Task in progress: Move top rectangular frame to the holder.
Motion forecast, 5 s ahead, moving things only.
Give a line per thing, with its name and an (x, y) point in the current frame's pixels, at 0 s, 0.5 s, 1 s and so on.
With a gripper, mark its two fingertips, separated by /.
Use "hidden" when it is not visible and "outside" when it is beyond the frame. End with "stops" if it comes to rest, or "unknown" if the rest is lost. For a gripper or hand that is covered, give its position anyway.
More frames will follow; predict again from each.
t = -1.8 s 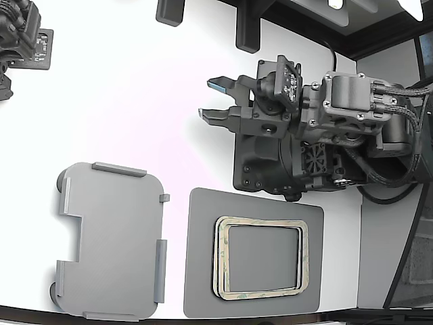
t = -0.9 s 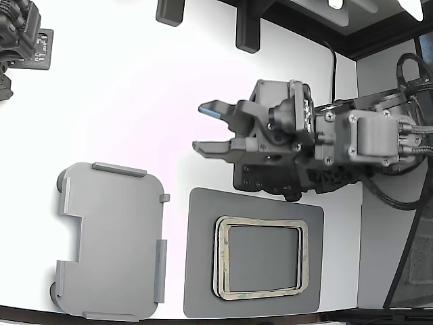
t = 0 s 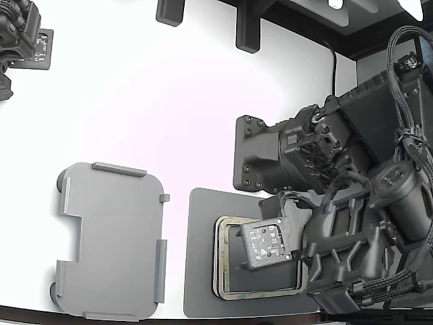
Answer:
beige rectangular frame: (264, 258) (264, 258) (264, 258) (264, 258) (264, 258) (264, 258) (264, 258) (265, 260) (252, 291) (173, 284) (117, 248)
right gripper: (235, 235)/(239, 267) (249, 222)/(251, 250) (250, 213)/(250, 239) (247, 212)/(247, 234) (246, 215)/(246, 232) (245, 217)/(245, 228) (245, 220)/(245, 224) (247, 221)/(247, 224) (245, 239)/(245, 243) (201, 234)/(201, 237) (155, 209)/(155, 212)

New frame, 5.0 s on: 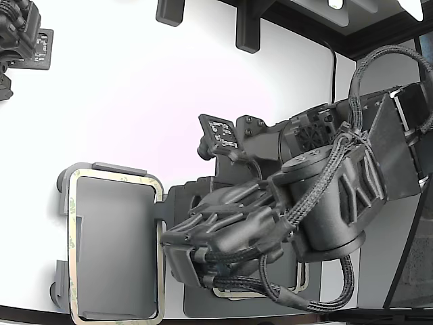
right gripper: (155, 209)/(155, 212) (152, 208)/(152, 211) (153, 211)/(153, 214) (156, 210)/(156, 213) (155, 209)/(155, 211) (154, 209)/(154, 212) (153, 208)/(153, 210) (154, 207)/(151, 209) (143, 190)/(132, 196) (169, 133)/(159, 153) (199, 81)/(192, 113)

